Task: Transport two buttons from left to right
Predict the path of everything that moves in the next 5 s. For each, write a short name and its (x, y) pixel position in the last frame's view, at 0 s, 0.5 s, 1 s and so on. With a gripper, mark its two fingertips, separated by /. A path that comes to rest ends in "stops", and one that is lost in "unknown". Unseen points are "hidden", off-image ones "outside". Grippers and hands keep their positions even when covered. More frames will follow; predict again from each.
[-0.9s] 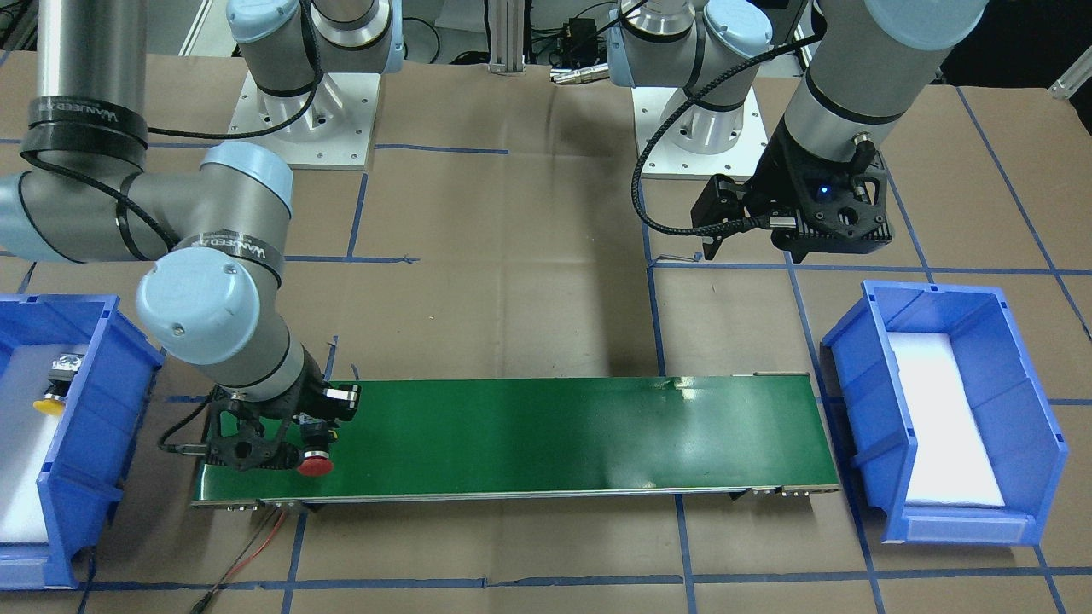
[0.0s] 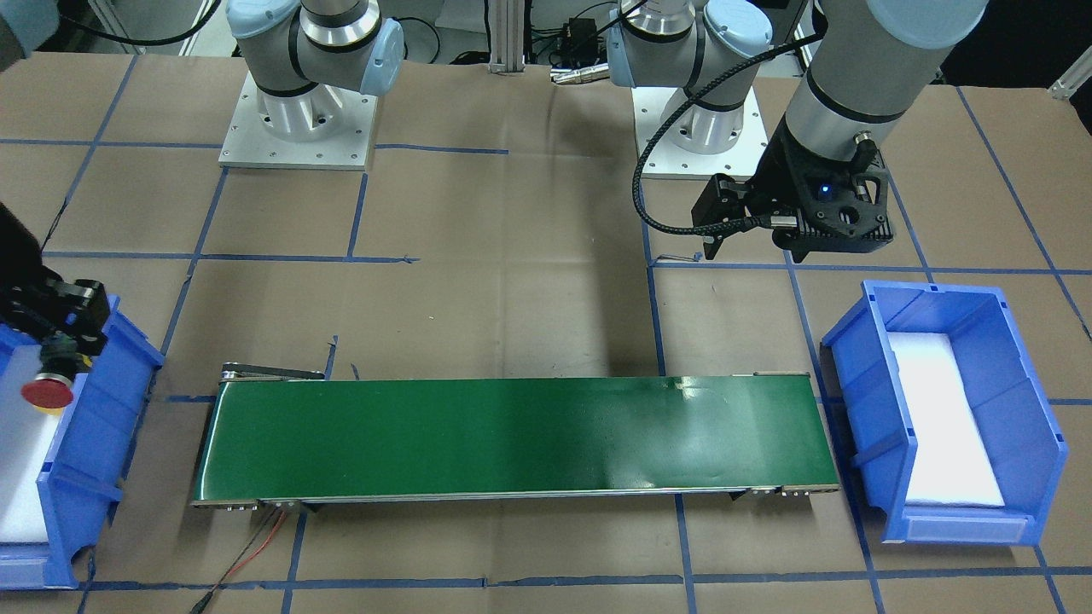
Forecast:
red push button: (51, 379) hidden hidden (4, 467) (6, 466) stops
robot's right gripper: (96, 346)/(57, 342) (7, 360)/outside (21, 409)/outside (22, 438)/outside (28, 437)/outside (28, 439)/outside (20, 433)/outside outside (0, 286)/outside (185, 222)/(93, 208) (304, 202)/(218, 188)

